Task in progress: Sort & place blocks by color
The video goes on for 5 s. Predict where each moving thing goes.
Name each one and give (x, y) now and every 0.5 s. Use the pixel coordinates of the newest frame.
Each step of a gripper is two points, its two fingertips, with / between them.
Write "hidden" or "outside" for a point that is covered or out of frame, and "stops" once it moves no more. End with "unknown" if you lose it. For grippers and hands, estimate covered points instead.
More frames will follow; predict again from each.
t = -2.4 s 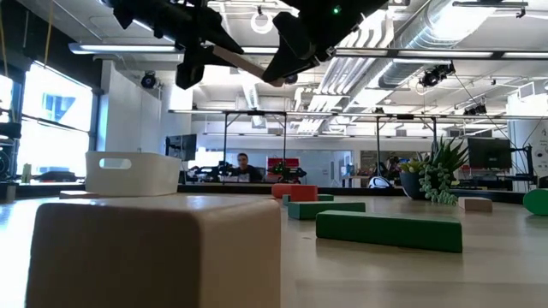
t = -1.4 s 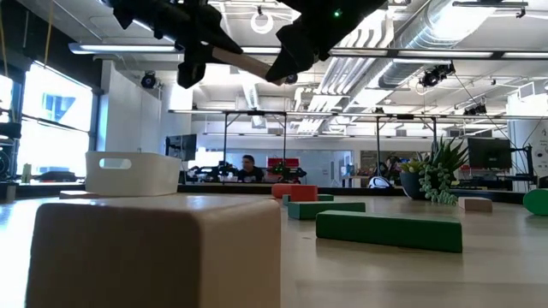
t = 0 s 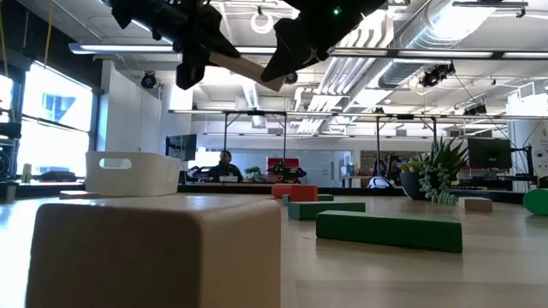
long natural wooden plank: (244, 68) (202, 64) (159, 60) hidden hidden hidden hidden hidden hidden hidden hidden
robot's left gripper: (236, 63)/(237, 58) (226, 73)/(227, 69) (178, 67)/(179, 62) (54, 38)/(53, 32) outside outside outside outside outside (41, 71)/(34, 49) (104, 74)/(104, 57)
robot's right gripper: (263, 78)/(275, 74) (262, 66)/(275, 62) (264, 62)/(278, 58) (264, 61)/(278, 59) (261, 60)/(275, 61) (258, 57)/(273, 60) (265, 64)/(279, 67) (267, 47)/(279, 68) (317, 65)/(327, 93) (342, 96)/(345, 118) (390, 170)/(383, 182)

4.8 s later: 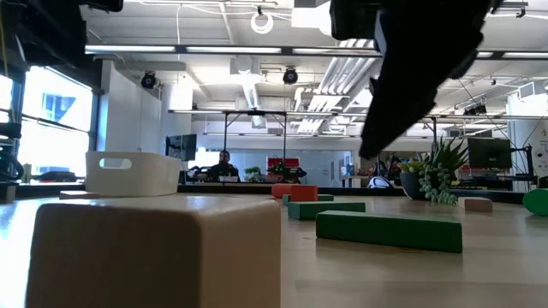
long green block: (389, 231) (389, 231) (387, 230) (380, 225) (361, 207) (341, 189) (283, 140) (240, 87) (229, 65) (224, 55) (222, 55)
robot's left gripper: (93, 73)/(92, 55) (103, 74)/(103, 57) (104, 74)/(103, 57) (107, 74)/(107, 58) (108, 74)/(106, 58) (112, 75)/(112, 59) (146, 84)/(155, 63) (183, 68)/(193, 42) (205, 65)/(216, 41) (219, 70)/(230, 47) (227, 61)/(229, 56)
robot's right gripper: (364, 142)/(363, 158) (415, 207)/(401, 211) (409, 248)/(398, 240) (404, 250)/(401, 243) (402, 251)/(400, 247) (383, 218)/(381, 216) (302, 150)/(302, 151) (251, 94)/(253, 94) (240, 73)/(243, 70) (237, 64)/(240, 61) (236, 64)/(240, 62)

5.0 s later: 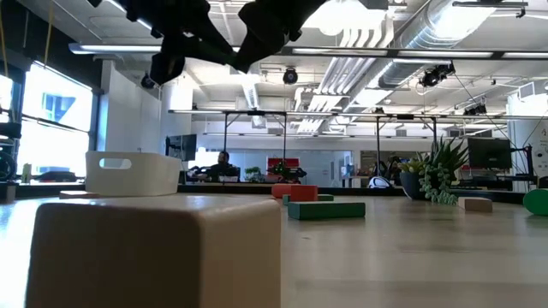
long green block: (222, 55) (217, 68) (172, 115) (157, 126) (141, 137) hidden hidden hidden hidden hidden hidden
red cylinder block: (290, 192) (290, 192) (290, 192) (290, 192) (290, 192) (290, 192) (290, 192) (291, 192) (293, 192) (301, 172) (362, 142)
robot's left gripper: (227, 61)/(229, 56) (219, 73)/(220, 69) (173, 115)/(175, 115) (145, 123)/(148, 123) (137, 128)/(142, 128) (137, 129)/(141, 129) (143, 128)/(147, 127) (154, 103)/(157, 100) (153, 95)/(156, 91) stops
robot's right gripper: (236, 64)/(240, 62) (234, 66)/(244, 59) (242, 77)/(256, 68) (247, 103)/(261, 102) (267, 132)/(281, 135) (267, 159)/(281, 162) (274, 174)/(290, 175) (282, 196)/(297, 195) (288, 199)/(294, 199) (301, 174)/(307, 173) (368, 155)/(373, 150)

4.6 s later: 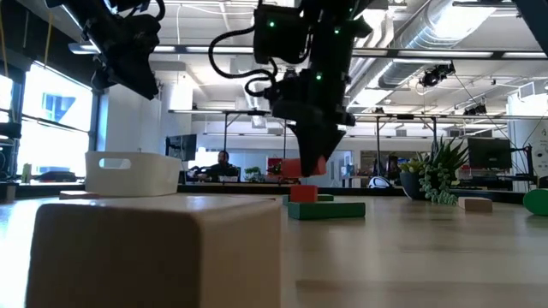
red cylinder block: (303, 167) (377, 136) (464, 105) (534, 80) hidden hidden hidden hidden hidden hidden hidden
robot's left gripper: (153, 95)/(156, 92) (154, 94)/(157, 91) (154, 94)/(157, 91) (154, 94)/(157, 91) (163, 88)/(166, 85) (168, 86)/(170, 83) (198, 82)/(203, 74) (201, 85)/(201, 76) (146, 114)/(133, 110) (127, 127)/(108, 123) (108, 169)/(82, 168)
robot's right gripper: (307, 174)/(313, 172) (384, 145)/(389, 140) (469, 107)/(477, 102) outside outside outside outside outside (546, 83)/outside (534, 88)/outside (535, 88)/outside

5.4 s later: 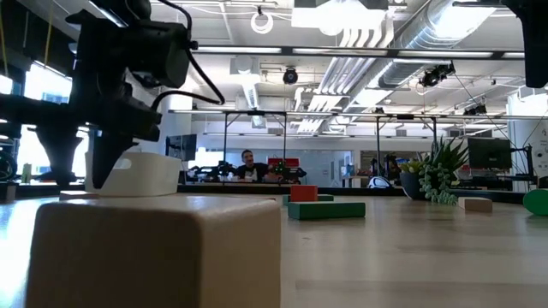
flat natural wooden block: (80, 197) (80, 197) (74, 198) (75, 162) (67, 116) hidden hidden hidden hidden hidden hidden
robot's left gripper: (104, 186)/(75, 190) (99, 201)/(72, 206) (90, 198)/(77, 200) (94, 165)/(81, 166) (85, 127)/(72, 125) (32, 116)/(15, 112) outside outside outside outside outside
robot's right gripper: (535, 88)/outside (534, 88)/outside (533, 88)/outside (490, 81)/(527, 81) (397, 69)/(423, 76) (335, 70)/(351, 80) (323, 75)/(328, 91) (330, 112)/(324, 122) (334, 157)/(322, 157) (333, 184)/(320, 179) (344, 213)/(329, 203)

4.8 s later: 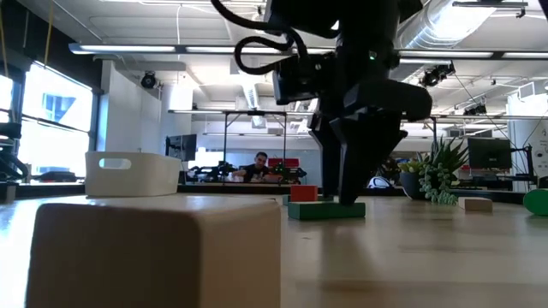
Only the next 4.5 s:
long green block: (326, 210) (327, 211) (327, 207) (312, 178) (276, 112) (240, 47) (224, 9) (220, 3) stops
robot's left gripper: outside outside outside (85, 48)/(59, 20) (176, 28)/(169, 12) (192, 19)/(185, 3) (200, 7)/outside outside outside outside
robot's right gripper: (341, 204)/(327, 195) (346, 222)/(333, 212) (345, 220)/(341, 218) (330, 191)/(327, 191) (278, 127)/(277, 129) (249, 53)/(248, 56) (233, 13)/(233, 17) (220, 4)/(221, 8) stops

